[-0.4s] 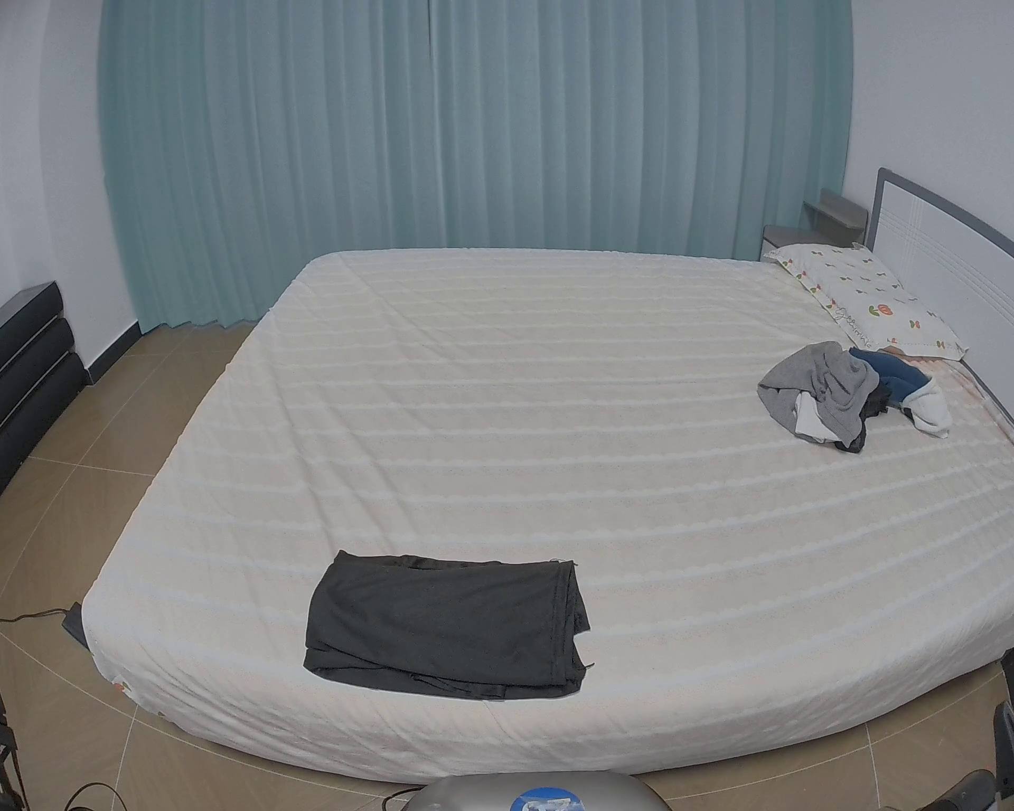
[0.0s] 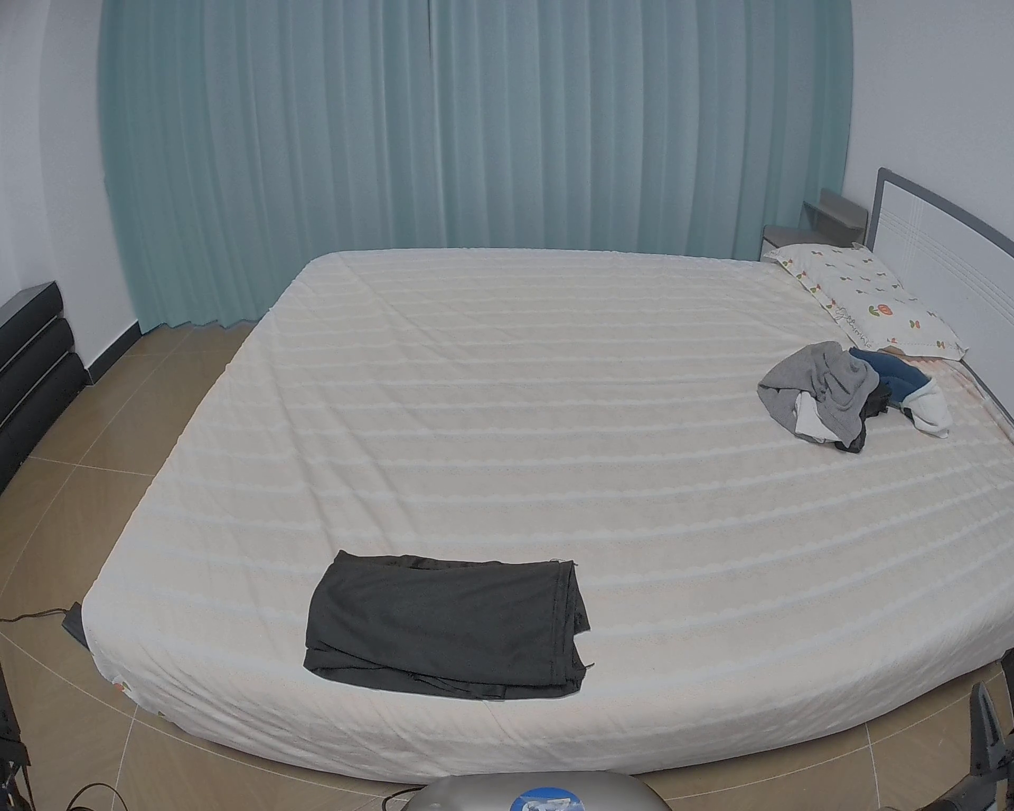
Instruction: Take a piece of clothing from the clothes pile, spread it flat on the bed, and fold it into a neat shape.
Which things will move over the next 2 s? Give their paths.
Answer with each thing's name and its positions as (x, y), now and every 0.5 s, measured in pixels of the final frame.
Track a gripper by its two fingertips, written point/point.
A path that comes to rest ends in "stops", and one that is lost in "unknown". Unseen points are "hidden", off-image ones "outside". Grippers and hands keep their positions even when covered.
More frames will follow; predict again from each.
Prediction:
robot's left gripper: outside (29, 666)/(83, 683) (57, 670)/(132, 727) (47, 664)/(126, 720) (52, 675)/(124, 717)
robot's right gripper: (989, 671)/outside (942, 698)/(1005, 633) (955, 681)/(1009, 635) (947, 687)/(1002, 647) (949, 685)/(1003, 647)

